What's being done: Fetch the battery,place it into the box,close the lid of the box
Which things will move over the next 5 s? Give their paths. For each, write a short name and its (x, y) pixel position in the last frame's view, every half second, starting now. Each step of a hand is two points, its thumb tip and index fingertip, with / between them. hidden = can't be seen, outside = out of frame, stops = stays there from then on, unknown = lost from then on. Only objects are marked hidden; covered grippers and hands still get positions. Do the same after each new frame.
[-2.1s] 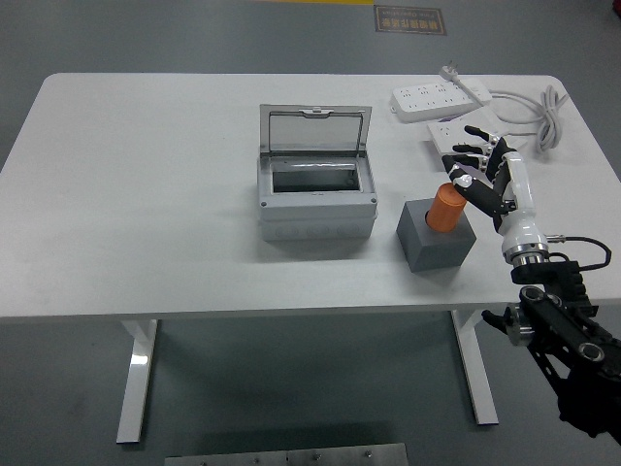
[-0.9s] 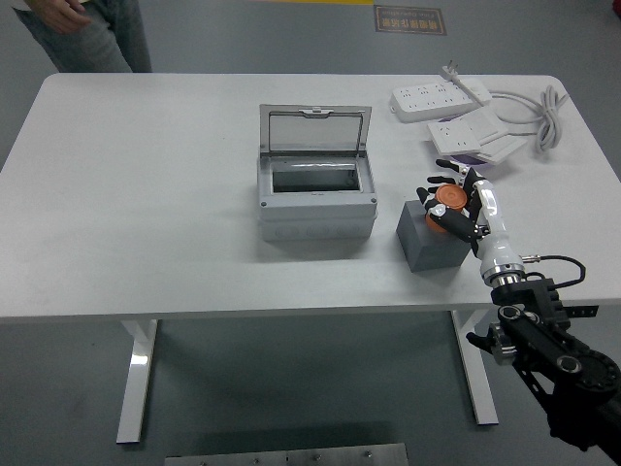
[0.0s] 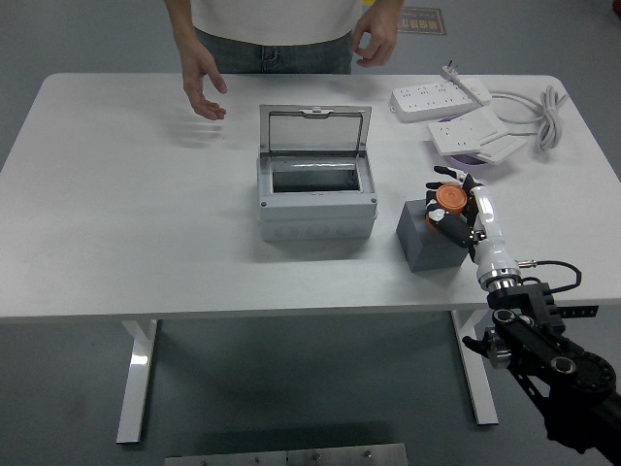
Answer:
orange cylindrical battery: (446, 208) (441, 208) (441, 209) (442, 212) (443, 210) (443, 202) (442, 159) (403, 145) (355, 154) (340, 166) (321, 168)
black and white robot hand: (430, 193)/(435, 169) (424, 193)/(426, 171) (423, 193)/(423, 175) (421, 196)/(421, 184) (422, 191)/(421, 179) (420, 183)/(418, 170) (412, 151)/(408, 136) (377, 145)/(371, 133) (339, 162)/(330, 146) (325, 176)/(316, 161) (304, 177)/(294, 163)
human hand on the left: (225, 91)/(224, 113) (265, 134)/(255, 147) (273, 147)/(261, 145) (272, 148)/(261, 148) (272, 149)/(260, 148) (272, 149)/(259, 148) (272, 149)/(259, 148) (272, 149)/(262, 147) (274, 149)/(264, 147) (278, 151)/(268, 149) (279, 153)/(270, 151)
human hand on the right: (353, 50)/(359, 62) (342, 133)/(369, 139) (344, 145)/(368, 149) (344, 146)/(368, 149) (344, 146)/(368, 149) (344, 146)/(368, 149) (344, 146)/(368, 149) (344, 146)/(368, 149) (347, 146)/(370, 150) (353, 148)/(375, 152) (357, 149)/(378, 155)

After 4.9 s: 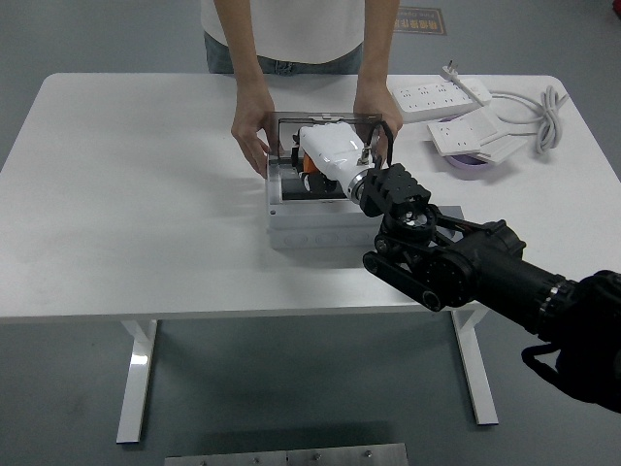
orange cylindrical battery: (320, 168) (323, 170) (324, 171) (328, 175) (342, 183) (352, 185) (335, 186) (318, 186) (343, 186) (339, 194) (339, 194)
black and white robot hand: (304, 177)/(294, 162) (305, 178)/(296, 165) (305, 179)/(297, 166) (299, 172)/(296, 161) (277, 181)/(294, 163) (271, 165)/(296, 147) (285, 156)/(310, 147) (309, 143)/(319, 147) (319, 86)/(330, 92) (311, 84)/(322, 89) (280, 89)/(311, 79)
human hand on the right: (357, 149)/(378, 154) (357, 149)/(378, 155) (358, 149)/(379, 157) (358, 149)/(379, 157) (358, 149)/(379, 157) (394, 153)/(411, 171) (393, 146)/(408, 165) (381, 138)/(399, 160) (375, 173)/(390, 184) (363, 179)/(384, 186) (358, 151)/(376, 167)

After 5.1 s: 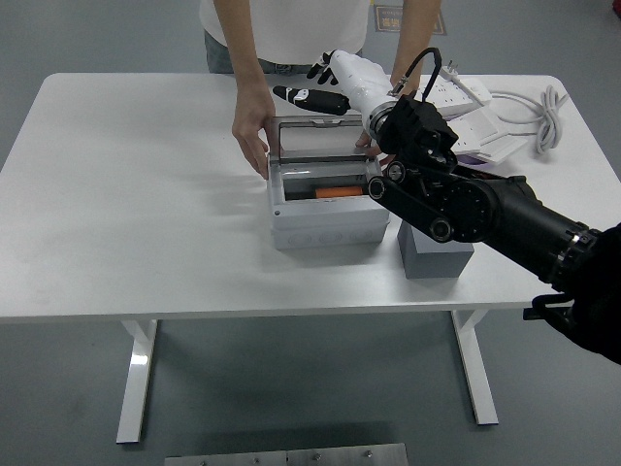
transparent hinged box lid: (324, 138) (324, 137) (324, 138) (324, 139) (324, 144) (324, 151) (324, 154) (324, 159) (326, 182) stops
black and white robot hand: (274, 89)/(309, 77) (273, 107)/(307, 93) (273, 120)/(307, 106) (281, 129)/(315, 117) (284, 129)/(319, 115) (288, 142)/(324, 128) (289, 149)/(325, 135) (291, 151)/(327, 136) (299, 147)/(335, 135) (323, 128)/(359, 119) (384, 86)/(409, 83)
human hand on the left: (278, 154)/(269, 151) (278, 154)/(269, 151) (278, 154)/(269, 151) (278, 154)/(269, 151) (278, 154)/(269, 151) (278, 153)/(269, 151) (279, 152)/(269, 150) (281, 153)/(269, 149) (254, 123)/(244, 125) (213, 77)/(206, 89) outside
human hand on the right: (357, 146)/(375, 163) (358, 149)/(379, 158) (358, 150)/(381, 157) (359, 151)/(382, 156) (359, 151)/(382, 156) (363, 148)/(385, 156) (366, 144)/(387, 155) (366, 144)/(387, 155) (368, 129)/(390, 139) (301, 83)/(320, 92) (199, 45)/(213, 53)

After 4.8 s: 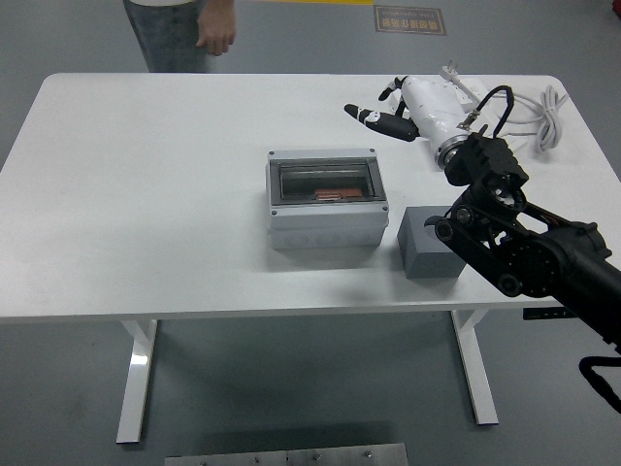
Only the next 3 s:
black and white robot hand: (345, 108)/(380, 99) (441, 52)/(451, 60) (511, 44)/(469, 67) (500, 52)/(464, 67) (493, 57)/(469, 67) (502, 51)/(480, 58) (513, 43)/(488, 49)

